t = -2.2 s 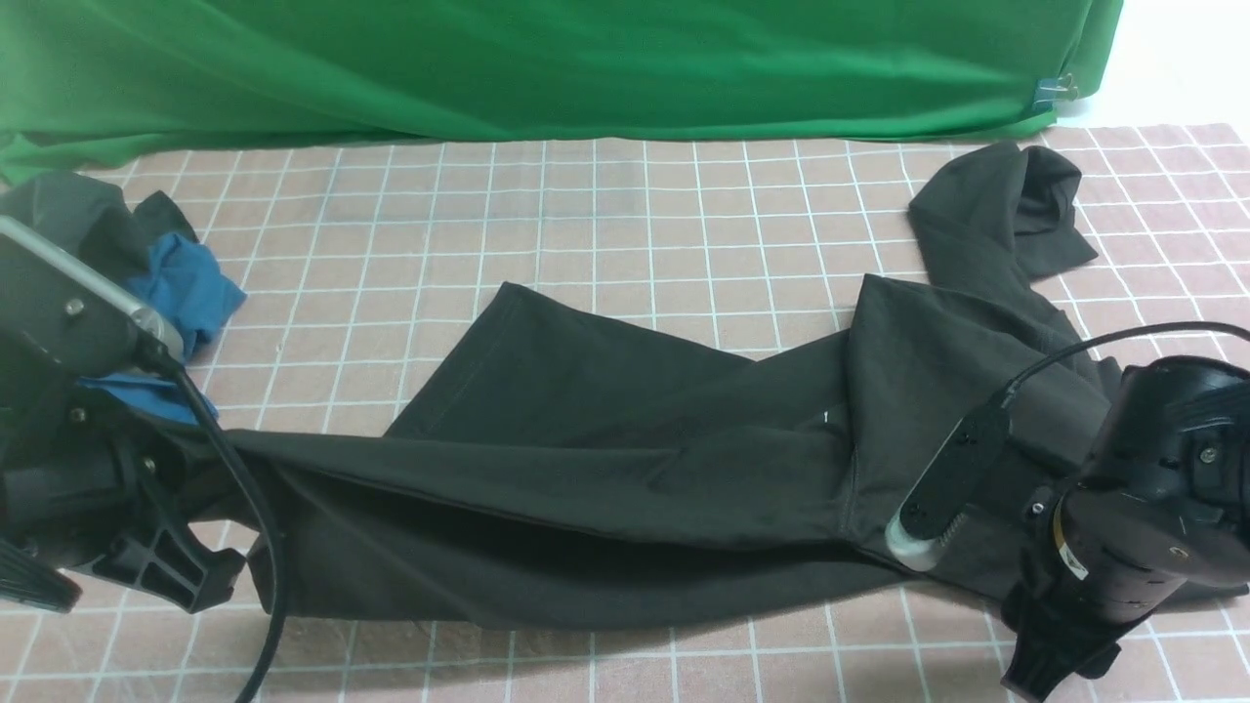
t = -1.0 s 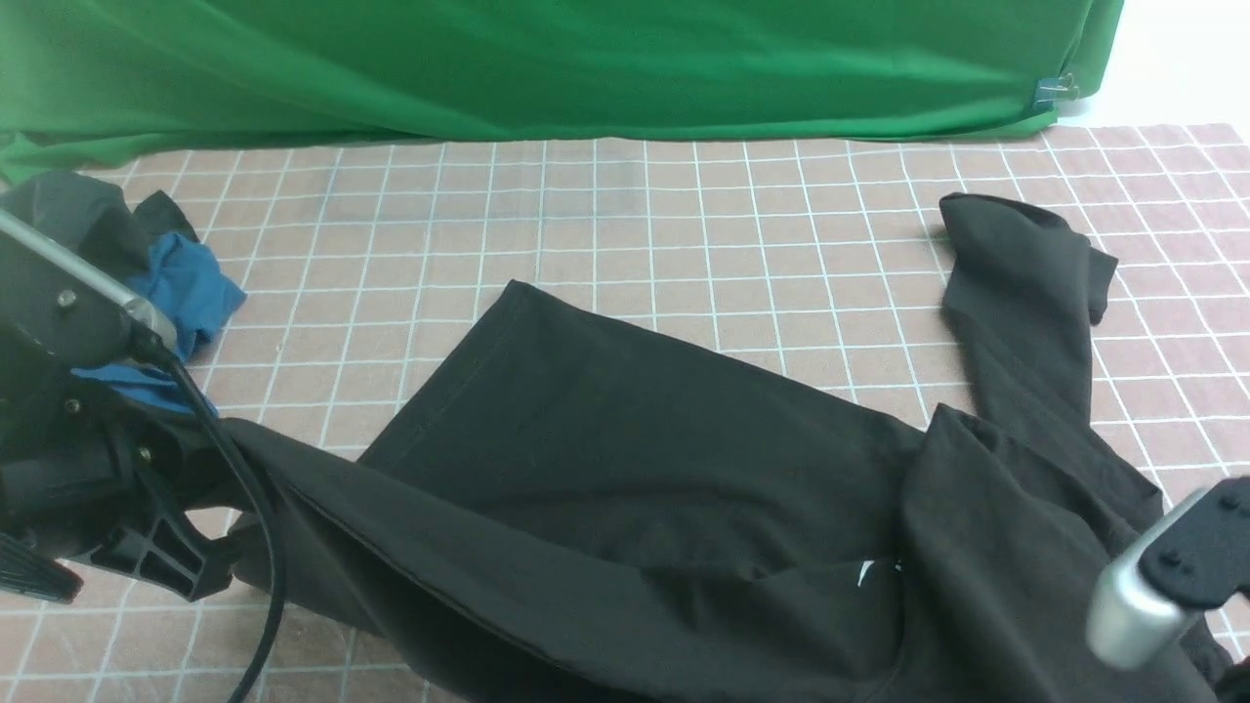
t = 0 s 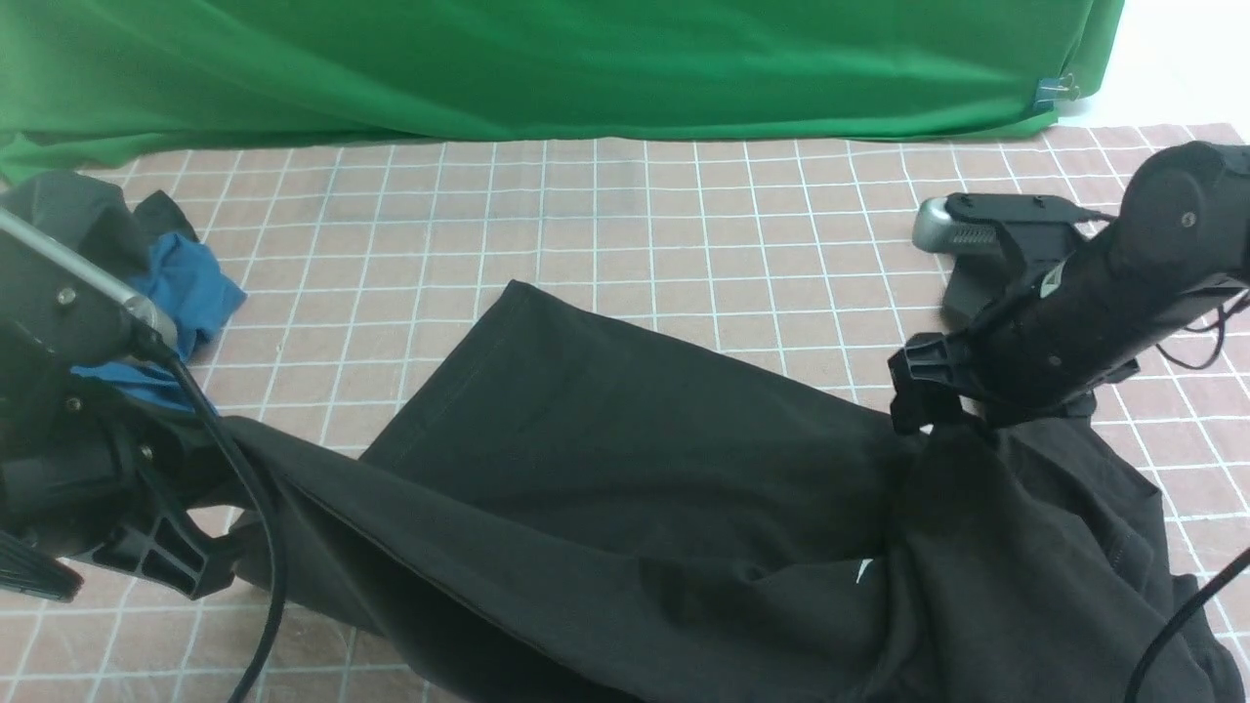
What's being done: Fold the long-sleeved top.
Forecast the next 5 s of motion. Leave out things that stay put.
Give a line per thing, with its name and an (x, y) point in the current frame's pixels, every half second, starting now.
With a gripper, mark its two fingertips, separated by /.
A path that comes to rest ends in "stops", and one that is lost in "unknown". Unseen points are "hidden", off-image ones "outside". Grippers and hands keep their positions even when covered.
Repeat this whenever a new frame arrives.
dark grey long-sleeved top: (774, 531) (774, 531) (768, 534) (763, 535) (762, 535) (780, 513) (811, 475) (839, 442) stops
robot's left gripper: (232, 440)/(235, 442) (233, 439)/(237, 442) (232, 444)/(235, 447) (232, 444)/(235, 447) (235, 443)/(238, 445) (237, 444)/(240, 446) (231, 432)/(235, 434) (245, 464)/(248, 467) (248, 473)/(251, 476) (251, 490)/(254, 492) (251, 484)/(254, 487)
robot's right gripper: (904, 421)/(987, 420) (912, 443)/(952, 442) (1099, 507)/(1108, 505) outside (1142, 470)/(1247, 475) (1087, 502)/(1162, 516) (1080, 298)/(1086, 298) (1119, 69)/(1125, 69) (1094, 37)/(1171, 30) (1003, 356)/(1056, 335) outside

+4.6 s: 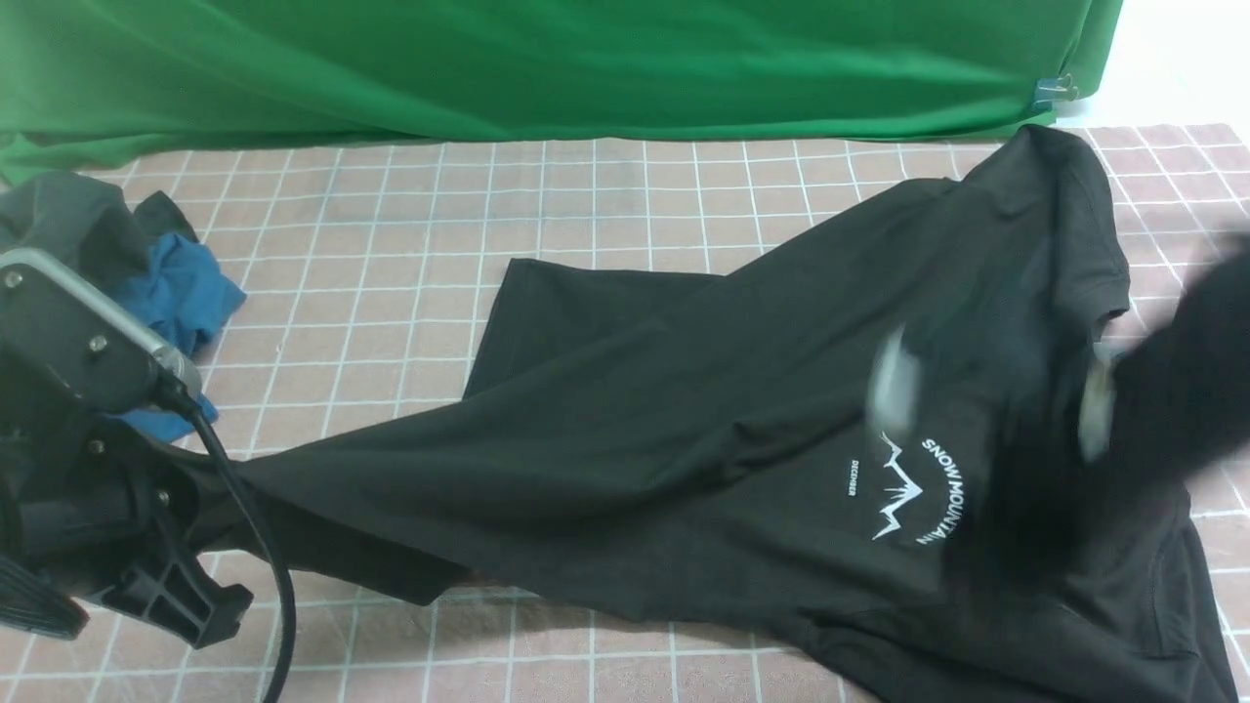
dark grey long-sleeved top: (844, 445) (844, 445) (844, 445) (841, 440) (838, 434) (834, 428) (828, 422) (828, 422) (828, 422) (826, 406) (822, 398)
robot's right gripper: (965, 534)/(1015, 489) outside outside outside outside (941, 435)/(946, 424) (956, 347)/(1024, 280) (824, 628)/(890, 580) (840, 606)/(864, 587) (777, 299)/(791, 294) (654, 117)/(667, 116)

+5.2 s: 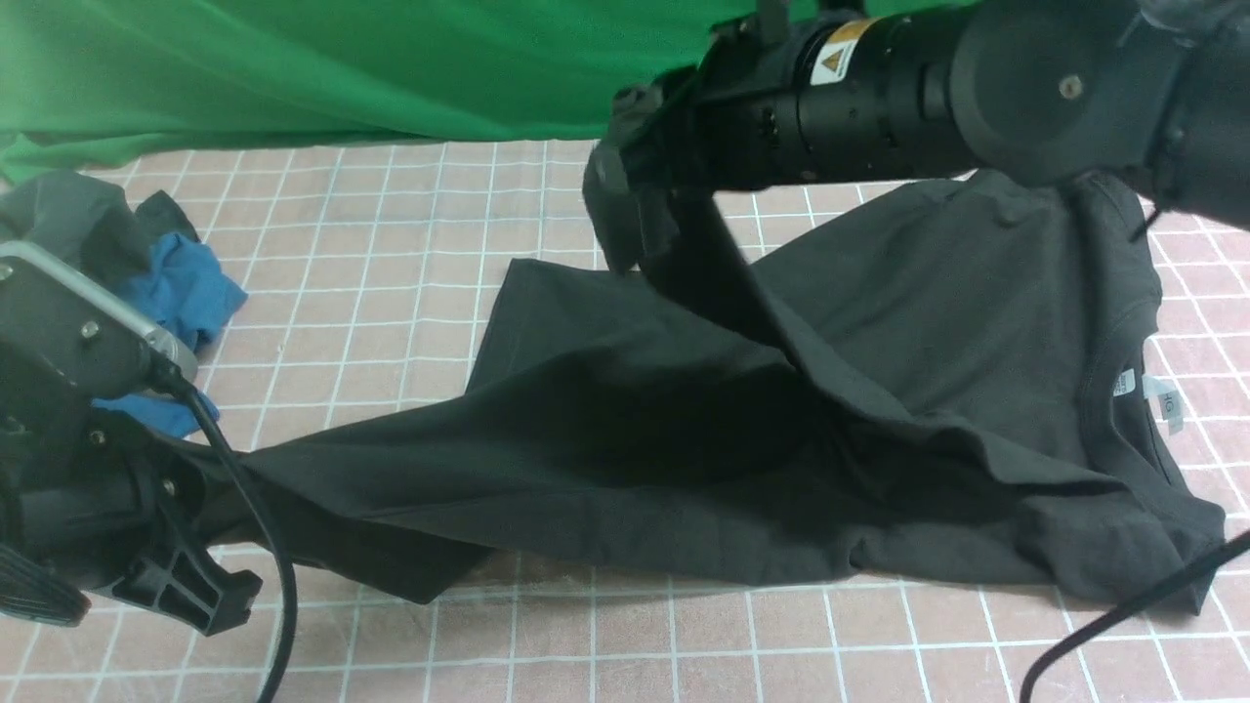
dark grey long-sleeved top: (820, 398) (825, 394) (826, 390) (826, 402) (826, 402) (826, 402) (827, 402) (834, 463) (831, 516) (826, 524) (822, 526)
robot's left gripper: (259, 476)/(262, 478) (260, 477)/(263, 479) (261, 499)/(264, 501) (264, 506)/(267, 508) (268, 505)/(271, 507) (269, 504)/(272, 507) (268, 503)/(271, 505) (226, 491)/(229, 494) (200, 593)/(203, 596) (182, 557)/(185, 559) (191, 643)/(194, 646)
robot's right gripper: (624, 144)/(638, 140) (753, 96)/(764, 90) (728, 19)/outside (959, 171)/(1025, 135) (1104, 541)/(1211, 535) (1066, 521)/(1155, 540) (1069, 517)/(1097, 522) outside outside (1205, 430)/outside (887, 305)/(956, 301)

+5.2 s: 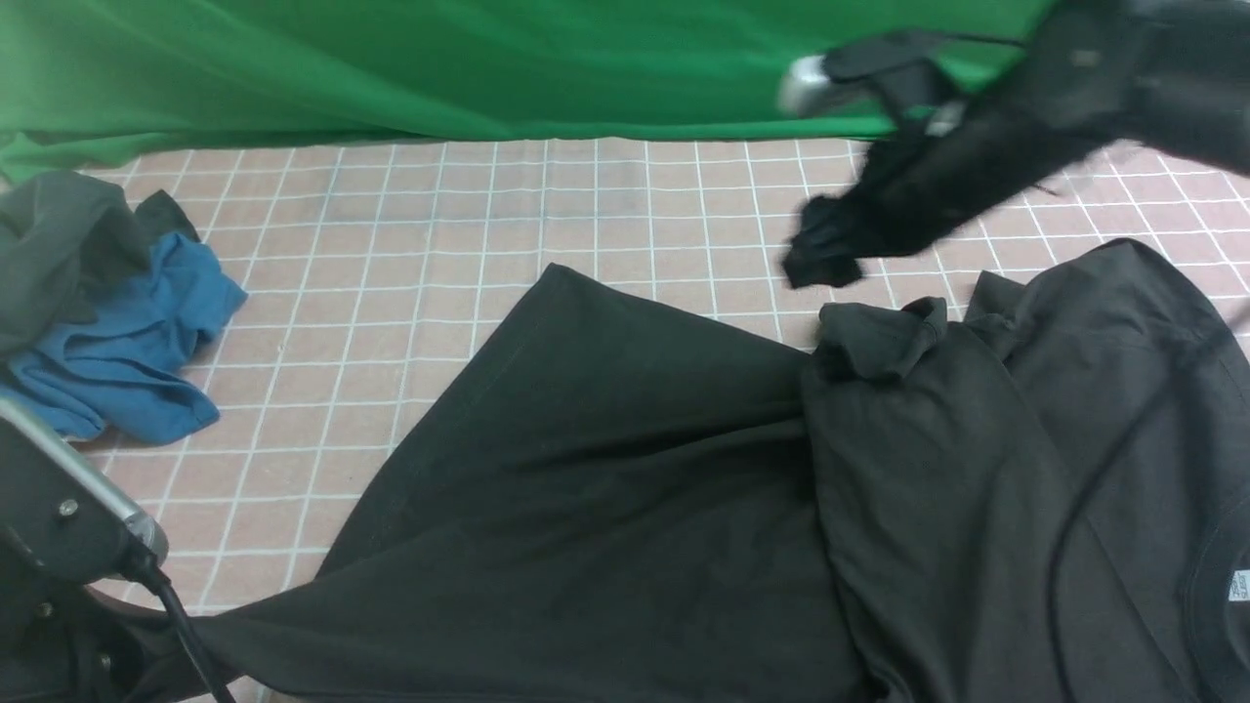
dark grey long-sleeved top: (820, 527) (820, 527) (820, 527) (811, 513) (803, 503) (800, 501) (797, 500) (797, 500) (799, 493) (804, 476) (805, 463)
robot's left gripper: (189, 644)/(192, 646) (187, 648)/(191, 651) (187, 640)/(190, 643) (187, 639)/(190, 642) (189, 638)/(192, 641) (187, 636)/(191, 639) (189, 630)/(192, 633) (193, 628)/(196, 630) (195, 627)/(198, 630) stops
robot's right gripper: (801, 275)/(863, 254) (722, 325)/(768, 294) (724, 366)/(761, 335) (719, 311)/(723, 308) (699, 170)/(703, 166) (692, 161)/(746, 112) (811, 353)/(859, 312) (822, 339)/(845, 316) (883, 250)/(889, 237) (920, 119)/(923, 98) (941, 20)/outside

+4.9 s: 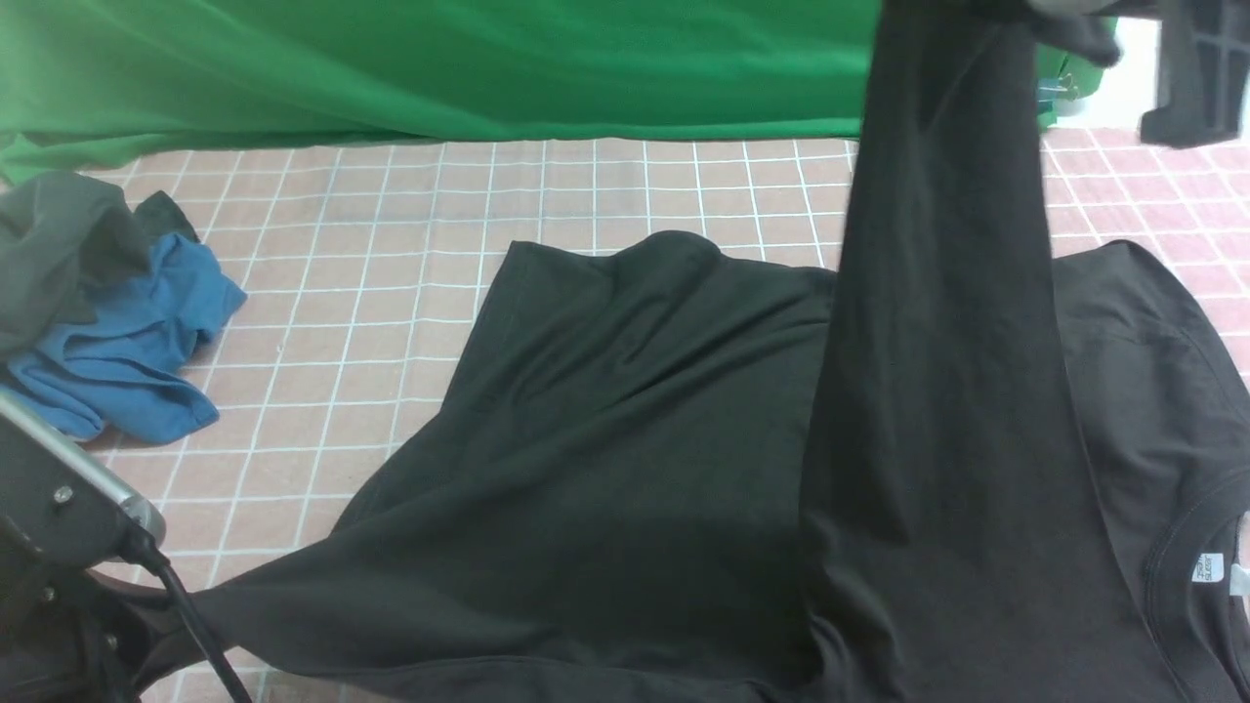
dark grey long-sleeved top: (809, 461) (795, 482) (793, 494) (793, 499) (793, 500) (793, 500) (793, 500) (793, 500) (794, 503) (798, 516) (801, 526)
robot's left gripper: (194, 621)/(197, 624) (193, 617)/(197, 619) (193, 617)/(197, 619) (193, 614)/(196, 617) (201, 611)/(204, 614) (205, 610)/(209, 612) (203, 619)/(206, 622) (186, 605)/(189, 607) (182, 602)/(186, 605) (186, 639)/(189, 641) outside
robot's right gripper: (990, 12)/outside (761, 136)/(760, 117) (703, 146)/(707, 118) (825, 71)/(877, 2) (1092, 682)/(1128, 616) outside outside outside outside outside outside

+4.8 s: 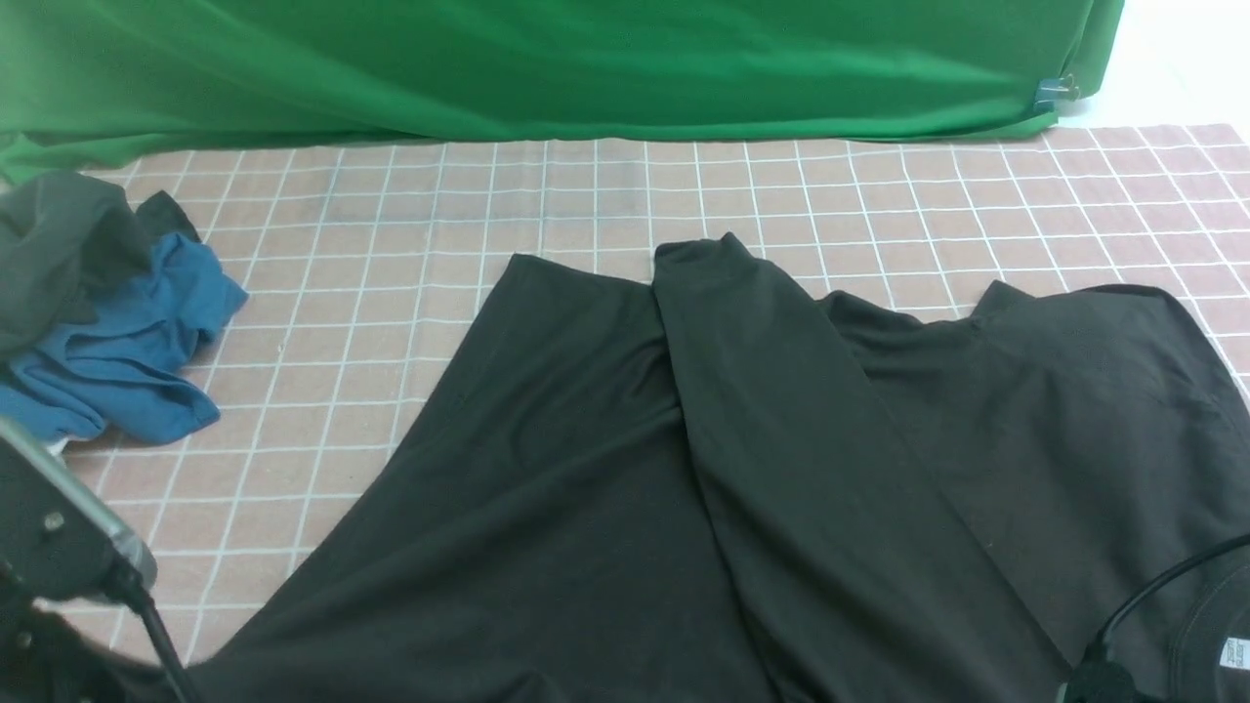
dark grey long-sleeved top: (801, 523) (801, 530) (801, 531) (801, 531) (806, 526) (809, 523) (793, 539) (793, 539) (793, 539) (809, 516) (871, 492)
robot's left gripper: (182, 694)/(185, 697) outside outside outside outside outside (137, 701)/outside (139, 701)/outside (147, 699)/(150, 701) (133, 700)/(136, 701) (128, 700)/(131, 701)
robot's right gripper: outside outside (1078, 310)/(1160, 300) (1091, 302)/(1165, 317) (1089, 284)/(1095, 285) (1135, 281)/(1141, 281) (997, 510)/(1096, 501) (1125, 358)/(1213, 389) (1111, 368)/(1149, 379) (1198, 105)/(1208, 105) outside

